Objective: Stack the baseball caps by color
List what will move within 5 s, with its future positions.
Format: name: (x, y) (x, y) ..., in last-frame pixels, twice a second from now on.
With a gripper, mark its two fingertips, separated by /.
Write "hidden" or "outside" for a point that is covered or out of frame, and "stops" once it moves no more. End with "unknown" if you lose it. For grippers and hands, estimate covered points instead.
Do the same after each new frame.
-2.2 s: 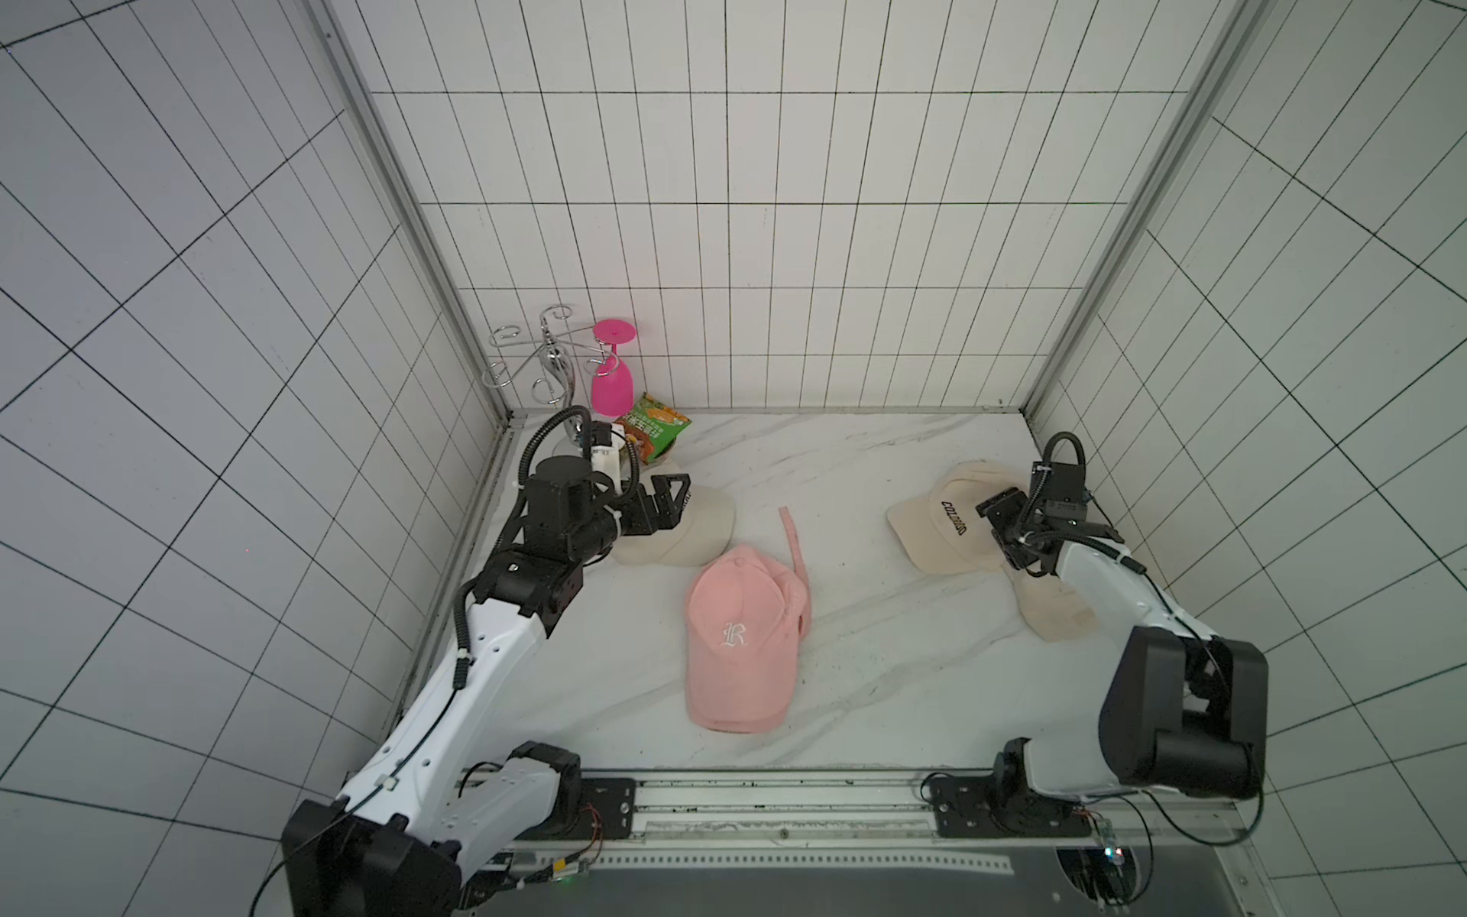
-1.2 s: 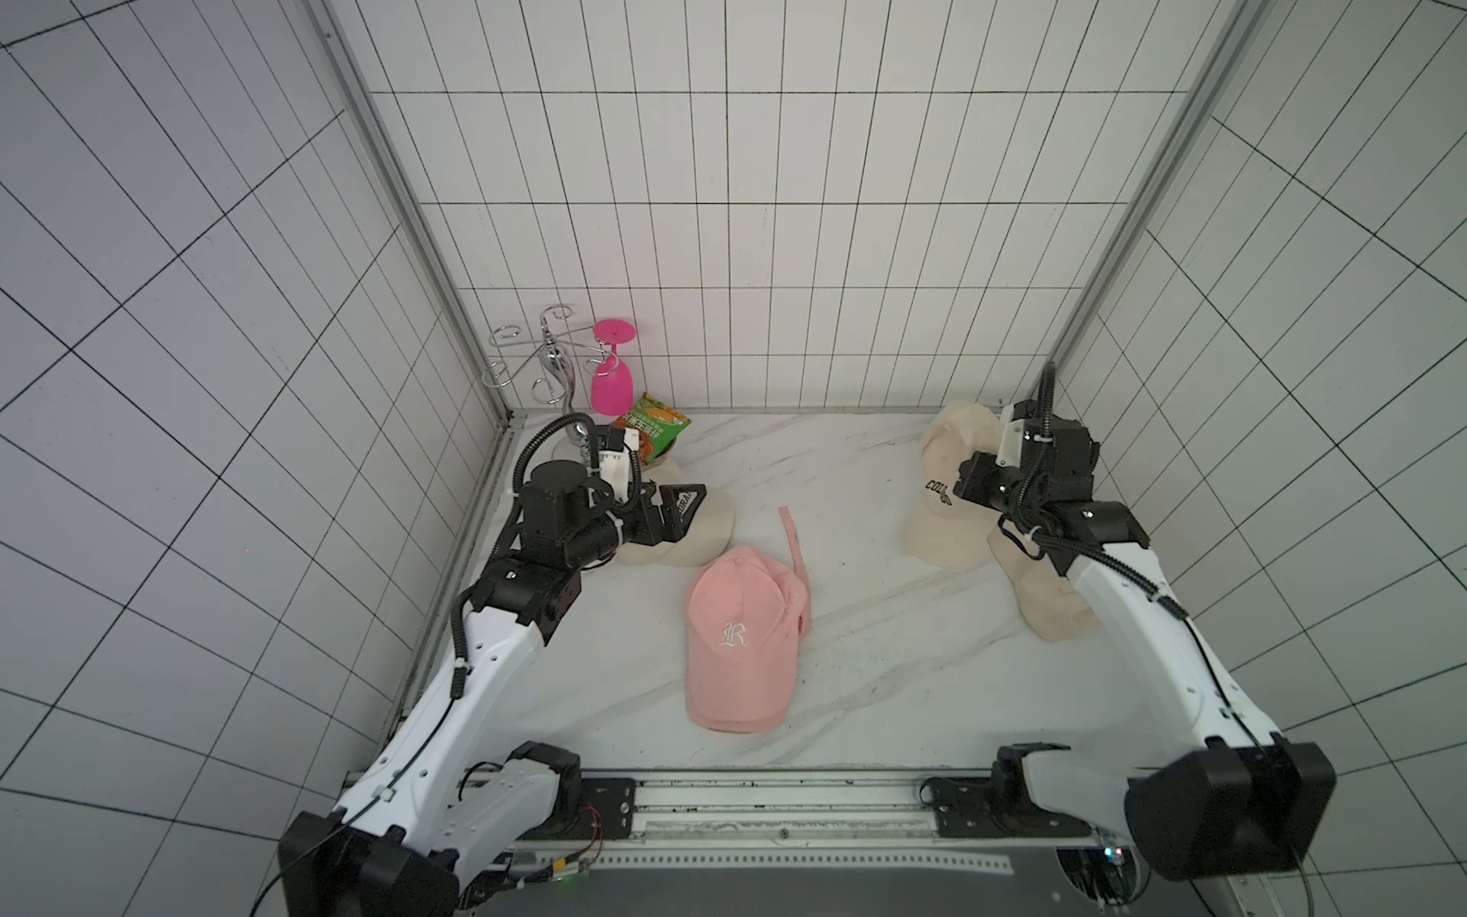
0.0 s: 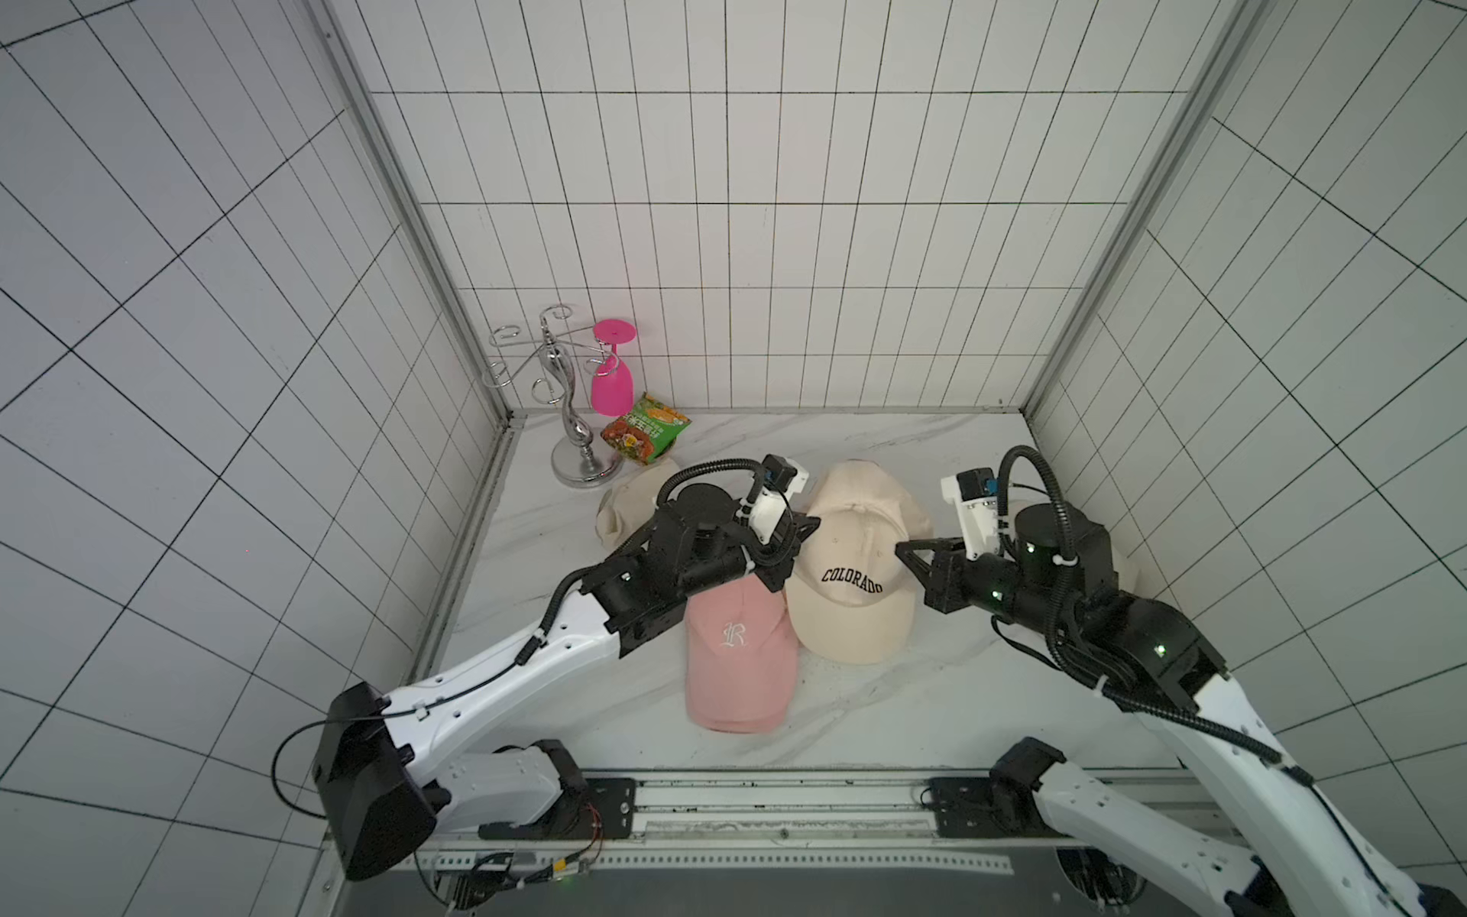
beige Colorado cap: (857, 562) (944, 587) (888, 603) (871, 617) stops
robot's left gripper: (818, 522)/(819, 523) (866, 562)/(867, 562) (852, 576)/(855, 577) (851, 533)/(868, 543) (857, 559)/(859, 560) (853, 585)/(854, 586) (844, 588)/(845, 589) (827, 551)/(839, 555) (661, 472)/(682, 466) (582, 525)/(593, 505) (607, 525)/(626, 490)
robot's right gripper: (898, 549)/(899, 548) (966, 572)/(967, 572) (926, 597)/(928, 597) (907, 606)/(909, 607) (907, 606)/(909, 606) (908, 599)/(910, 599) (894, 601)/(896, 601) (888, 591)/(908, 593) (840, 537)/(886, 534) (709, 477)/(746, 473) (673, 464)/(694, 463)

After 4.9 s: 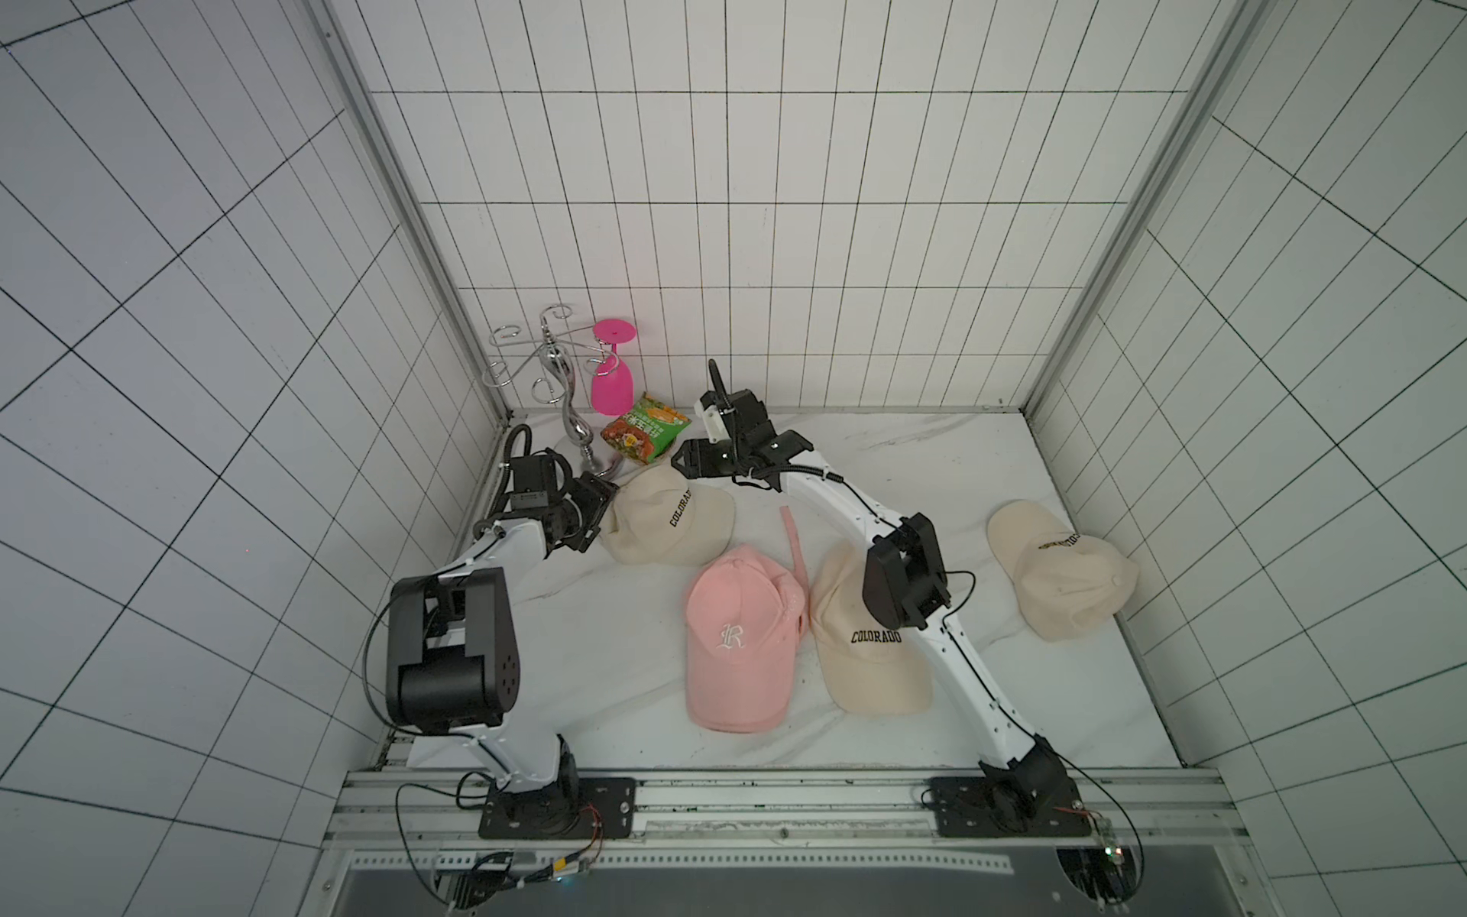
cream Colorado cap: (665, 516) (669, 516) (676, 505) (687, 484) (750, 475) (863, 546) (885, 588) (882, 606) stops
robot's left gripper: (599, 525)/(618, 489) (620, 519)/(639, 486) (634, 507)/(637, 503) (638, 473)/(638, 472) (718, 420)/(720, 420) (839, 489)/(841, 489) (855, 518)/(857, 518) (835, 488)/(836, 488) (832, 508)/(846, 510) (833, 560)/(854, 559) (840, 577)/(865, 575)
robot's right gripper: (674, 460)/(699, 458) (677, 476)/(678, 476) (676, 465)/(676, 465) (692, 455)/(693, 455) (774, 429)/(775, 429) (923, 514)/(924, 514) (936, 565)/(937, 566) (927, 588)/(929, 589) (910, 594)/(928, 610) (927, 575)/(958, 596) (917, 587)/(929, 595)

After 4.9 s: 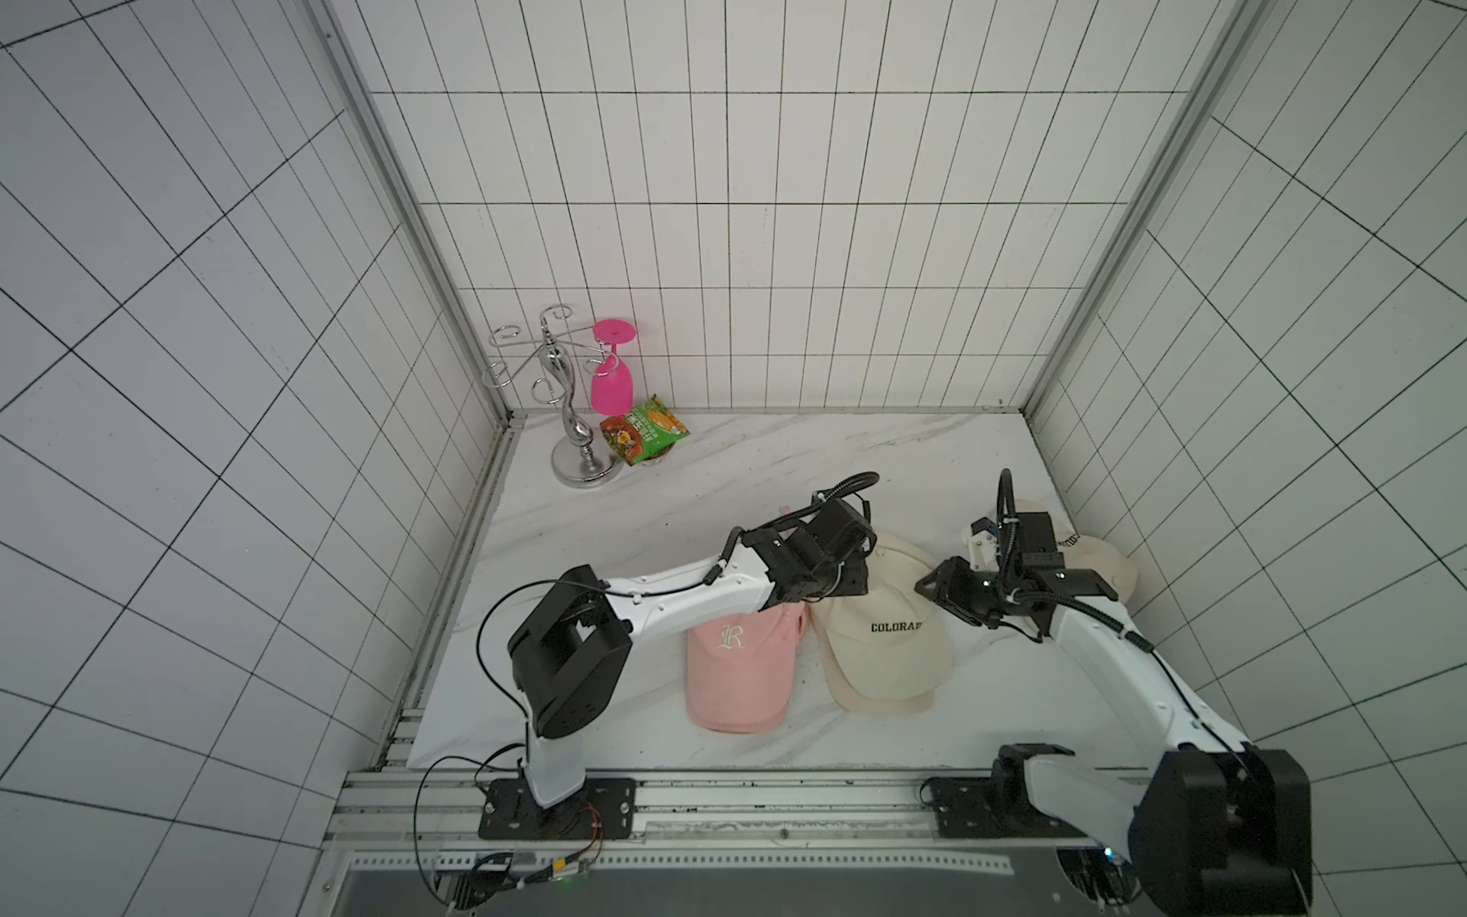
beige Colorado cap: (1061, 571) (1061, 571) (1061, 571) (1061, 571) (1061, 571) (1061, 571) (1061, 571) (1055, 565) (1040, 554) (955, 521) (883, 569)
robot's left gripper: (837, 575)/(867, 573) (855, 572)/(857, 572) (858, 546)/(859, 546) (852, 558)/(854, 558) (823, 548)/(865, 553) (686, 479)/(743, 485) (707, 503)/(756, 521) (713, 503)/(761, 524) (709, 504)/(758, 525) (702, 503)/(751, 526) (688, 447)/(742, 491)
robot's right gripper: (916, 586)/(933, 597) (923, 584)/(925, 586) (923, 587)/(924, 589) (922, 618)/(923, 620) (935, 598)/(954, 622) (1006, 546)/(1021, 576) (1089, 570)/(1106, 614) (1079, 573)/(1089, 603) (1066, 552)/(1067, 554) (978, 483)/(979, 483) (876, 526)/(877, 524)

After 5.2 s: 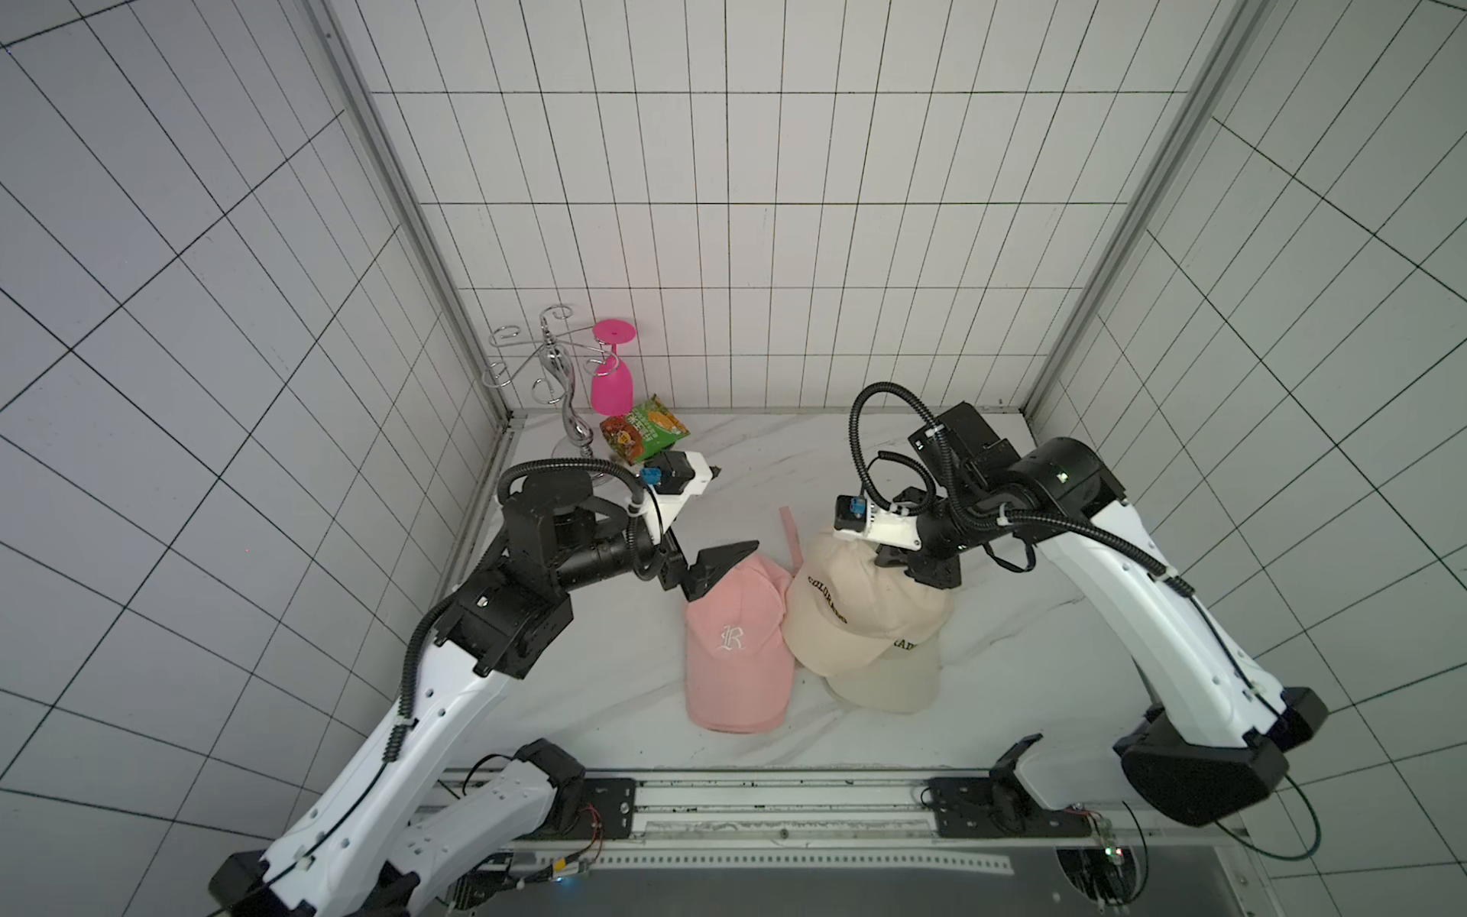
beige Colorado cap: (864, 603) (884, 622) (856, 634) (861, 641) (865, 642) (887, 616) (887, 614) (885, 612) (883, 612) (883, 619) (886, 631)
robot's left gripper: (718, 475)/(755, 541) (824, 529)/(814, 608) (862, 572)/(832, 634) (839, 618)/(838, 620) (857, 615)/(857, 617) (886, 585)/(886, 586) (880, 559)/(881, 560) (856, 554)/(862, 561) (848, 555)/(859, 566) (852, 567)/(853, 568) (857, 577)/(857, 578)
robot's right gripper: (880, 562)/(880, 560) (903, 590)/(903, 588) (893, 603)/(892, 601) (893, 593)/(893, 590) (922, 599)/(923, 597) (948, 566)/(950, 565) (936, 554)/(937, 554) (926, 545)/(956, 546) (934, 559)/(974, 568) (947, 571)/(949, 571) (956, 599)/(957, 599)

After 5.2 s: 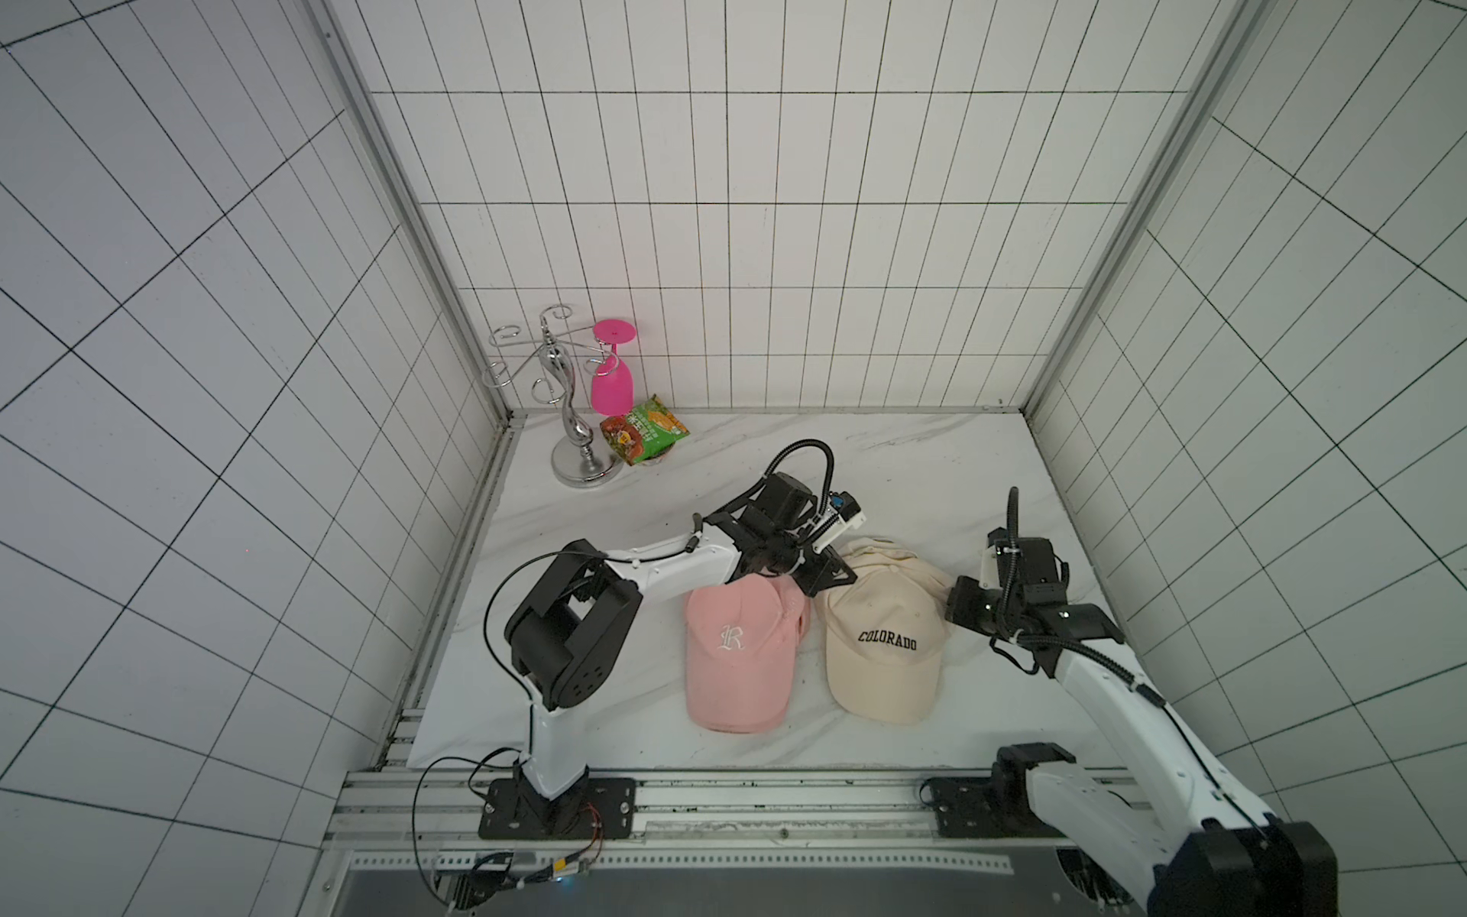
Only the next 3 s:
robot's left gripper: (854, 579)/(855, 580) (836, 570)/(855, 592) (759, 495)/(804, 519) (577, 513)/(635, 499) (543, 547)/(601, 534) (558, 533)/(609, 526) (565, 520)/(616, 515)
robot's right gripper: (950, 600)/(954, 601) (943, 579)/(975, 593) (1001, 539)/(1051, 568) (990, 552)/(1038, 573) (954, 531)/(1009, 544) stops

